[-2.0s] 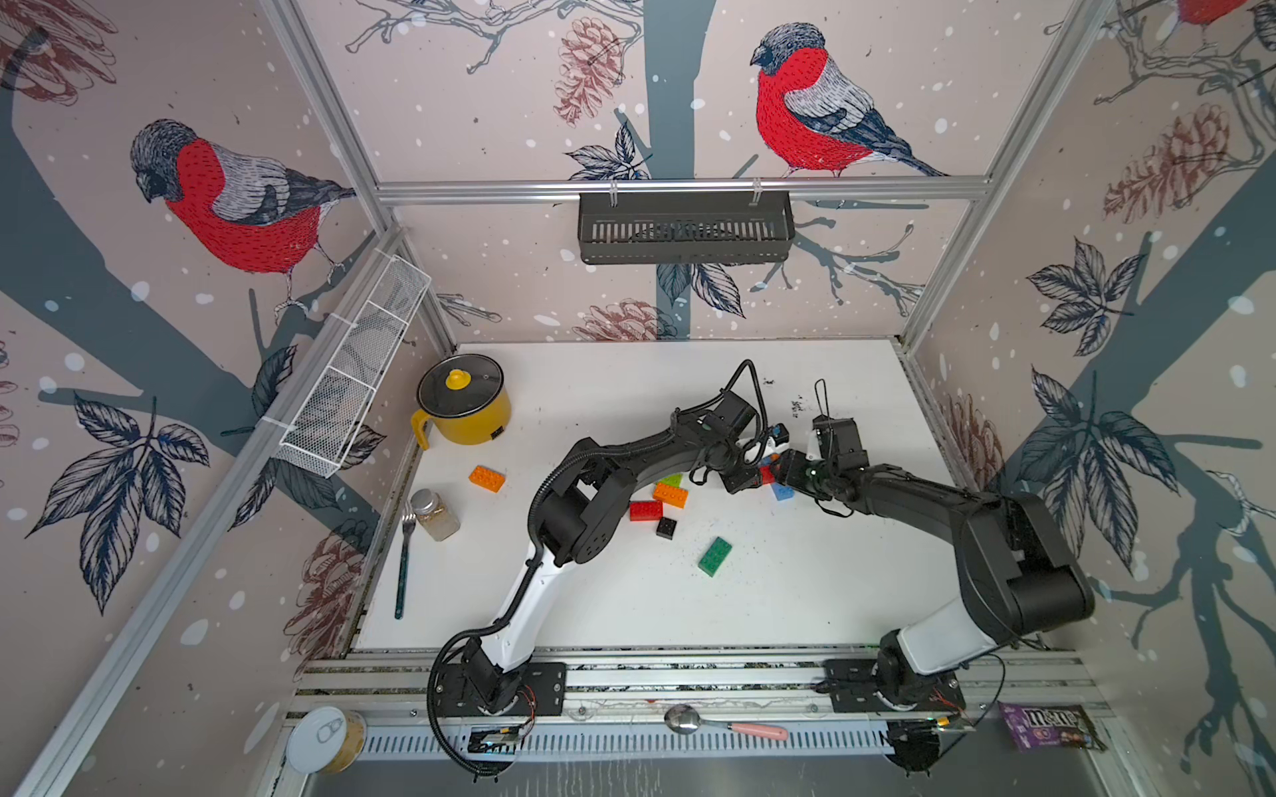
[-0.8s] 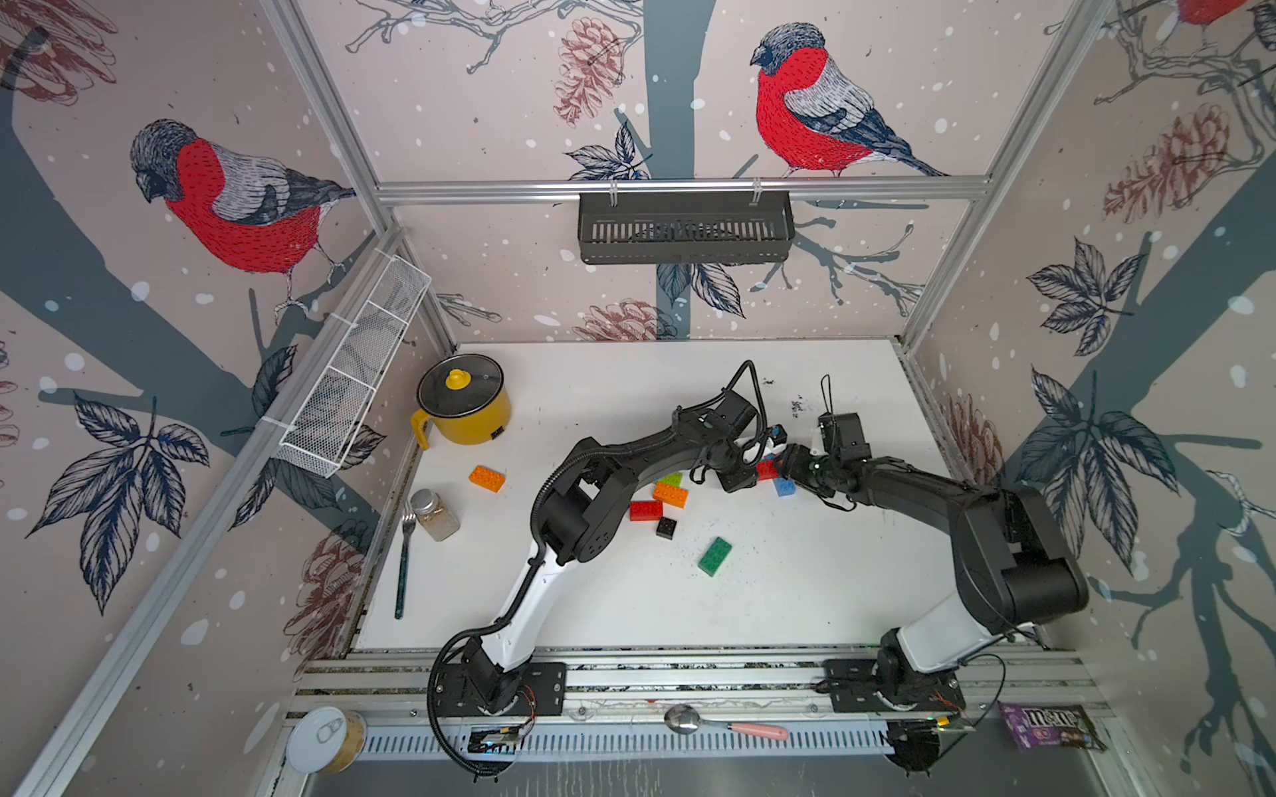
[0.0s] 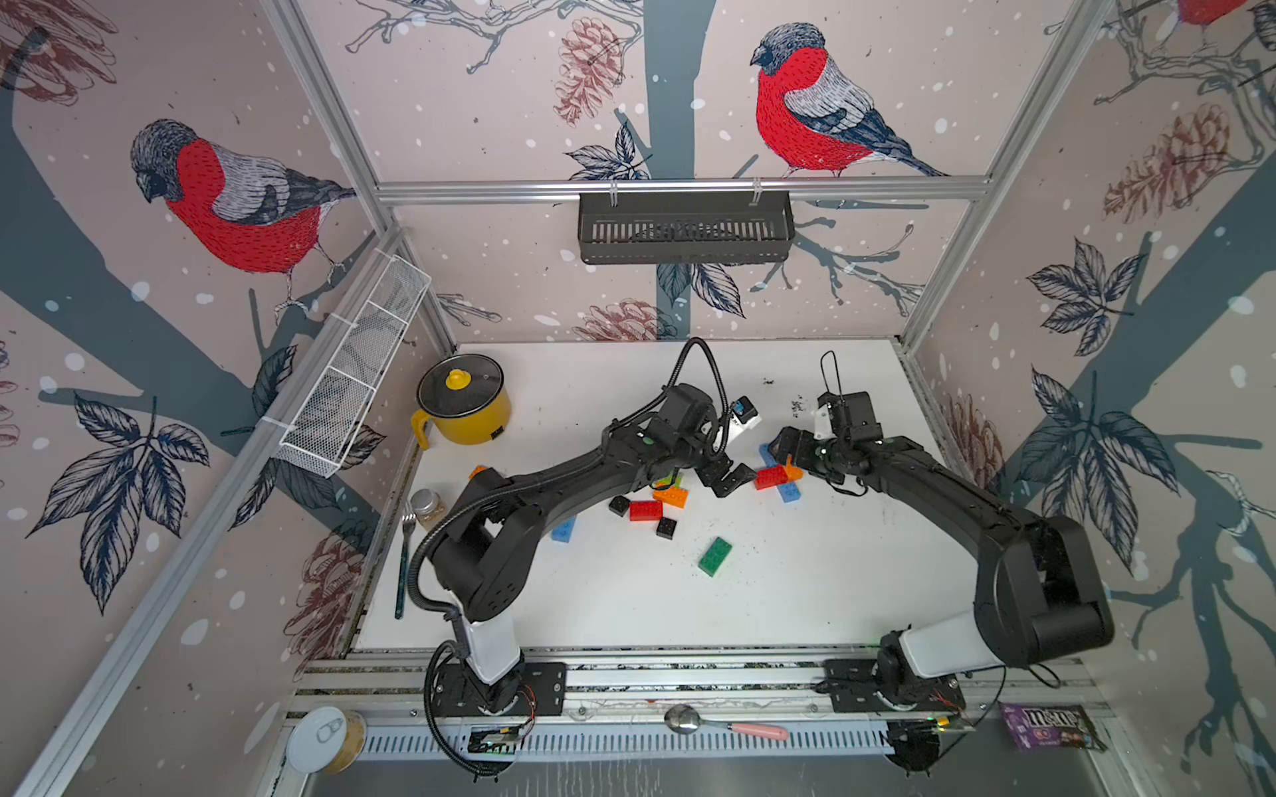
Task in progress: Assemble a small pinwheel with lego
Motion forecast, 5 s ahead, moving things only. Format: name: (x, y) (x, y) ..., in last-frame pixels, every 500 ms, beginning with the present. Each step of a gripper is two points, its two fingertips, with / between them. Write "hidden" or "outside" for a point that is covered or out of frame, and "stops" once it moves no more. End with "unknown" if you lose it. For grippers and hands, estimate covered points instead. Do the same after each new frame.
robot's left gripper: (729, 436)/(756, 477) (654, 430)/(704, 448) (565, 493)/(616, 488) (527, 516)/(573, 497) (546, 519)/(586, 503) (559, 536)/(588, 524) (559, 539)/(581, 528) (559, 539)/(576, 531) (559, 539)/(577, 531) (560, 541)/(576, 533) (573, 525)/(591, 520)
robot's right gripper: (769, 449)/(807, 463) (773, 456)/(813, 470) (770, 478)/(808, 493) (752, 477)/(788, 490) (759, 466)/(795, 480) (759, 472)/(794, 487) stops

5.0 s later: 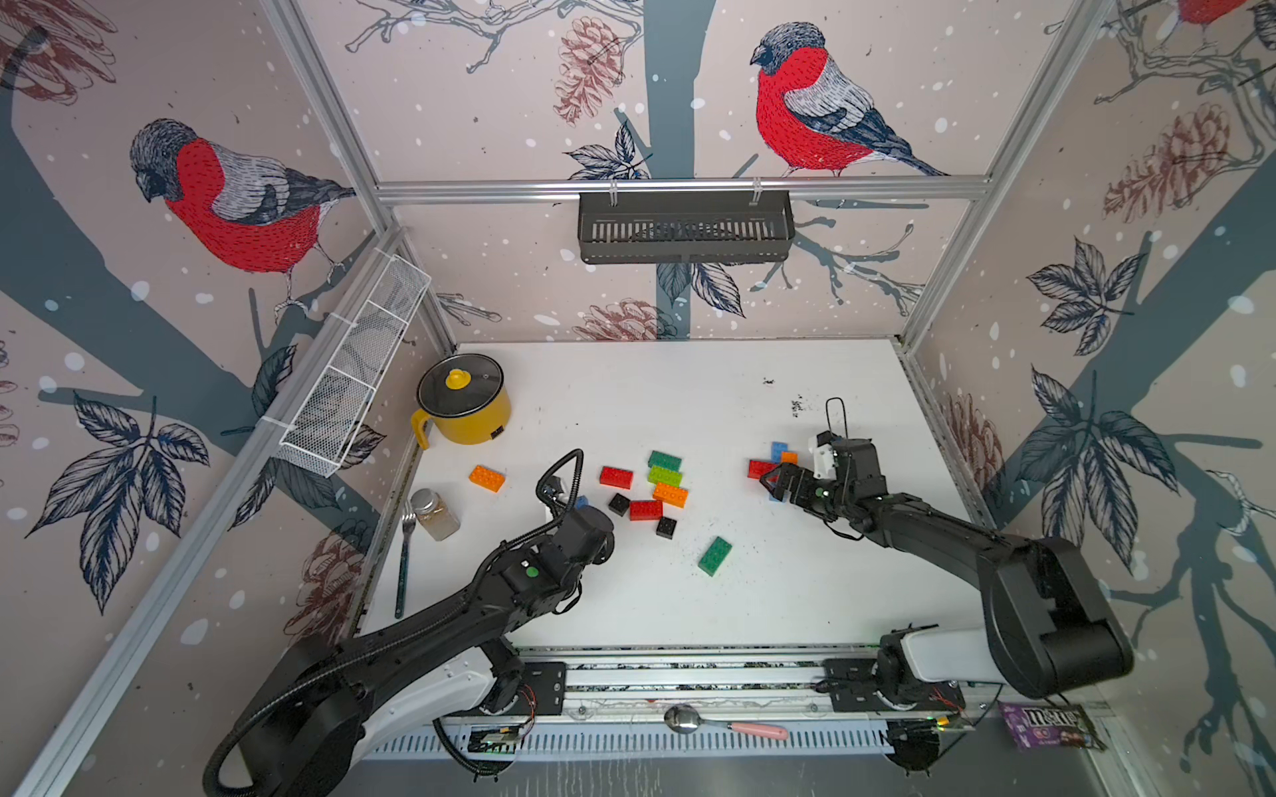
blue lego brick: (582, 508) (660, 496) (724, 486) (754, 476) hidden hidden hidden hidden hidden hidden (764, 474)
robot's left gripper: (573, 525)/(590, 520) (648, 507)/(664, 511) (712, 489)/(726, 498) (743, 485)/(757, 493) (746, 482)/(761, 489) (747, 479)/(762, 486) (749, 480)/(764, 487) (749, 478)/(764, 486) (749, 475)/(764, 483) (740, 470)/(766, 486) (704, 461)/(751, 481)

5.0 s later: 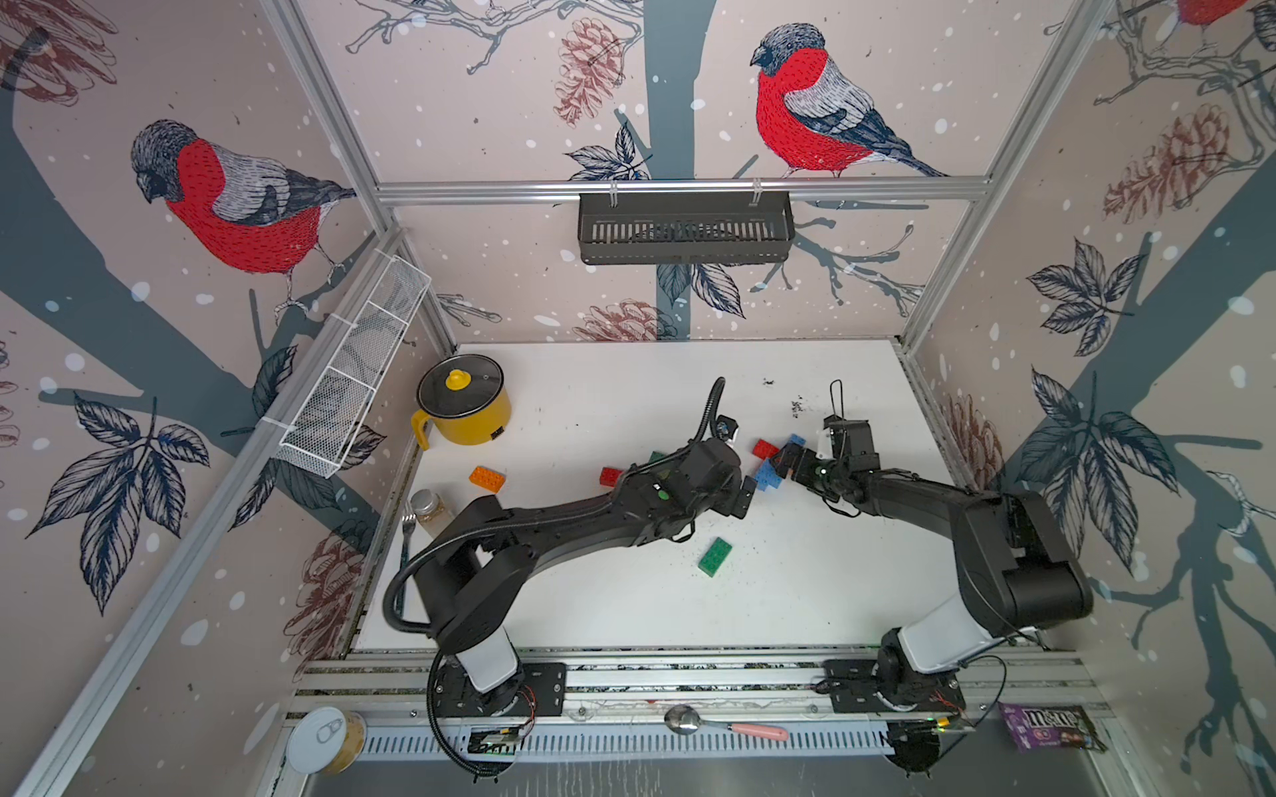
red lego brick: (616, 476) hidden hidden hidden hidden hidden hidden hidden (641, 465) (665, 484) (682, 492)
robot's left gripper: (704, 461)/(751, 481) (610, 480)/(656, 472) (605, 481)/(644, 462) (610, 475)/(644, 456) (608, 472)/(639, 460) (613, 478)/(634, 473) (616, 479)/(632, 476) (616, 468)/(631, 465) (628, 485)/(643, 483) (653, 502)/(668, 502) (667, 507)/(681, 508)
robot's right gripper: (772, 460)/(807, 478) (758, 464)/(790, 482) (754, 457)/(784, 474) (763, 460)/(795, 477) (766, 461)/(797, 478) (765, 461)/(797, 479) (765, 463)/(797, 481) (763, 456)/(796, 472) (772, 419)/(806, 436) (774, 437)/(797, 448) (768, 454)/(791, 466)

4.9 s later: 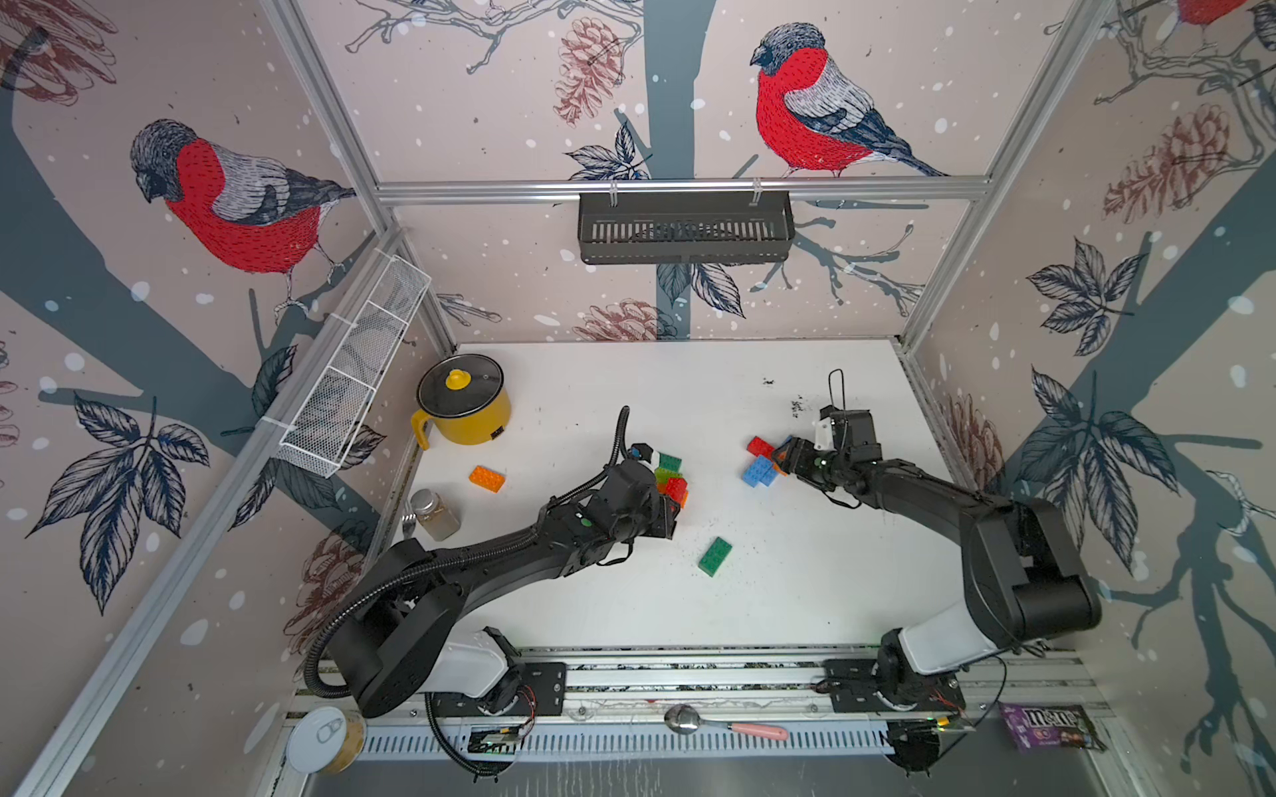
blue lego brick: (756, 470) (756, 470) (756, 470) (757, 469) (747, 461) (735, 450) (734, 449) hidden hidden hidden hidden
red lego brick: (676, 490) (704, 502) (724, 512) (747, 514) (745, 497) (725, 483) hidden hidden hidden hidden hidden
robot's left gripper: (664, 507)/(679, 507) (694, 515)/(709, 518) (710, 531)/(725, 534) (734, 525)/(749, 528) (731, 506)/(745, 508) (707, 502)/(722, 504) (710, 479)/(725, 483) (716, 476)/(730, 480) (723, 475)/(737, 481) stops
robot's right gripper: (772, 455)/(794, 466) (788, 421)/(820, 443) (769, 397)/(795, 417) (760, 407)/(785, 425) (761, 423)/(786, 442) (758, 445)/(784, 465) (755, 442)/(788, 458) (741, 447)/(775, 458) (738, 456)/(771, 465) stops

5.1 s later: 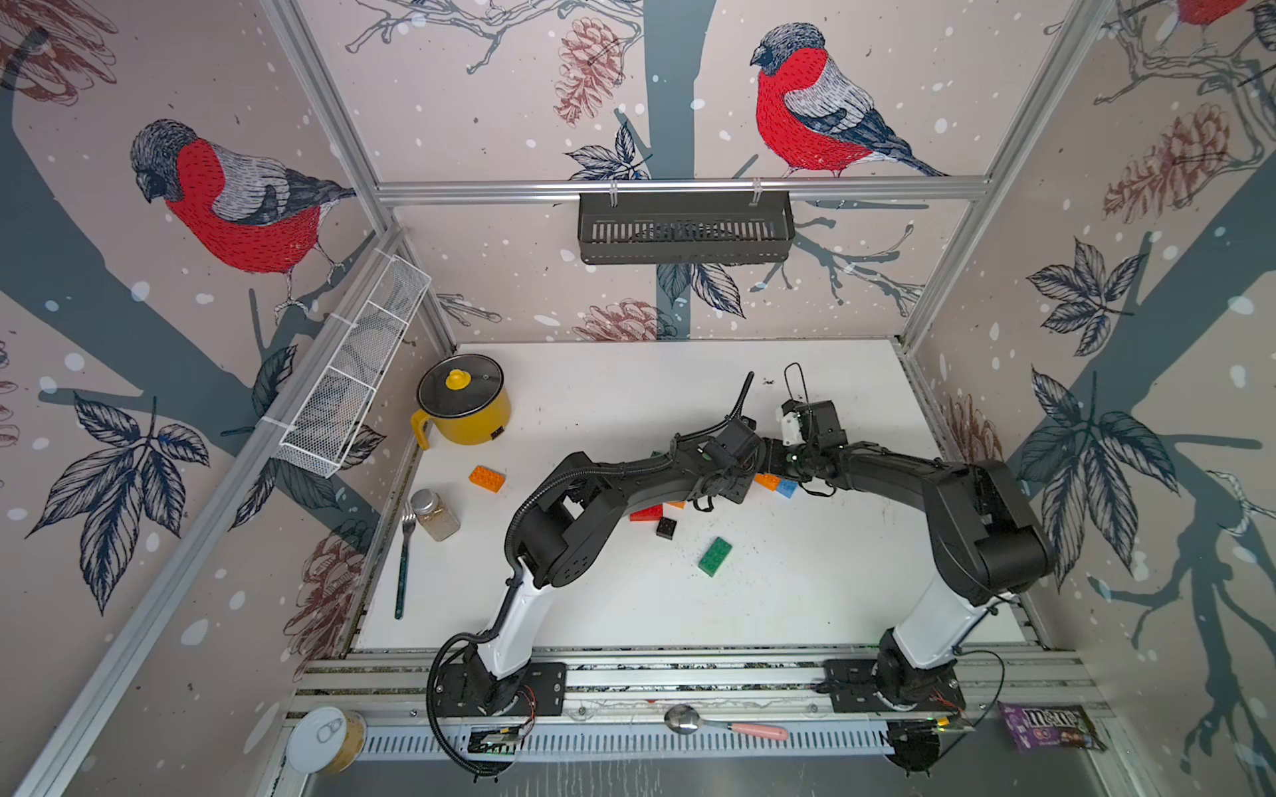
robot's left gripper: (727, 473)/(740, 480) (727, 471)/(740, 478) (725, 464)/(743, 474) (699, 460)/(735, 475) (612, 505)/(659, 511) (577, 518)/(619, 507) stops
robot's right gripper: (746, 459)/(774, 465) (749, 459)/(774, 466) (751, 452)/(779, 460) (759, 441)/(790, 450) (682, 505)/(720, 488) (652, 534)/(681, 512) (649, 545)/(673, 522) (648, 539)/(670, 517) (652, 546)/(669, 528) stops

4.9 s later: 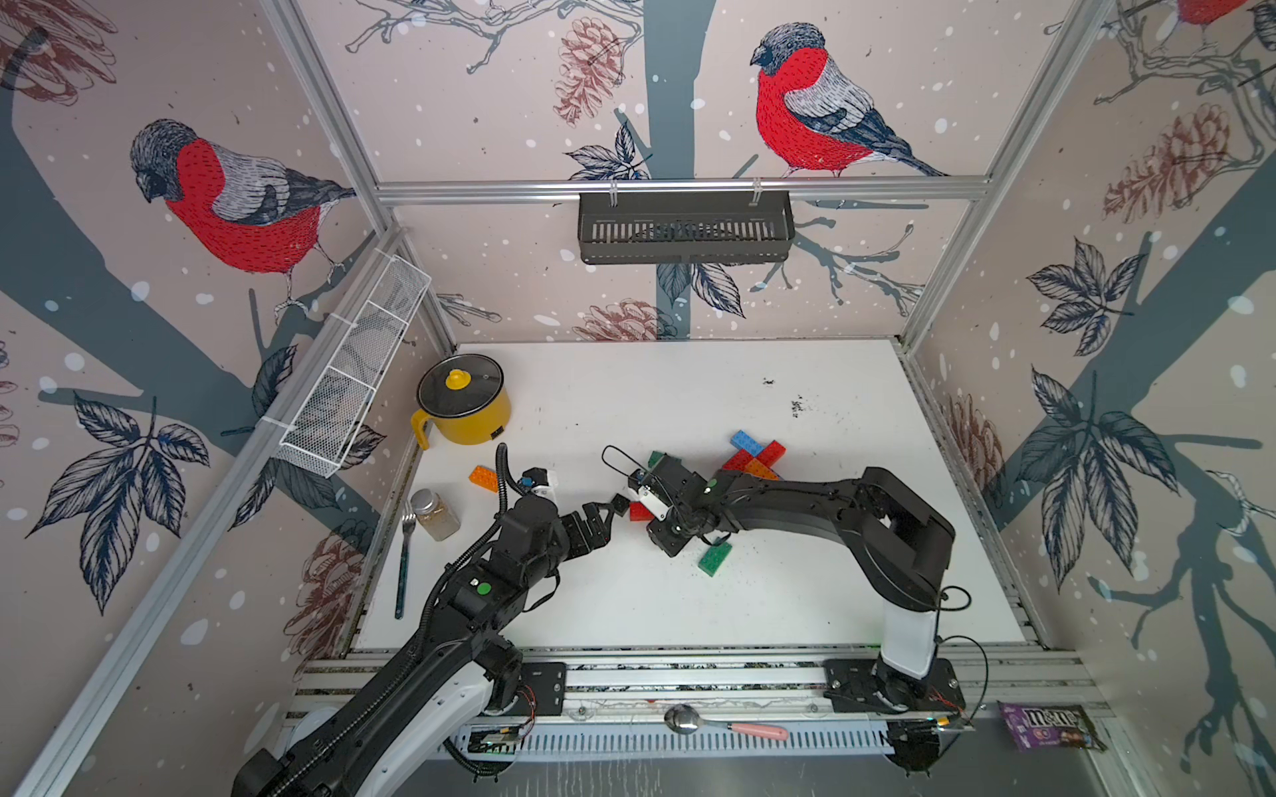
robot's left gripper: (571, 522)/(611, 508) (586, 511)/(623, 502) (638, 494)/(673, 494) (653, 504)/(683, 514) stops
robot's right gripper: (653, 541)/(665, 528) (678, 502)/(690, 493) (735, 442)/(749, 437) (760, 443)/(773, 436) (751, 460)/(763, 451) stops

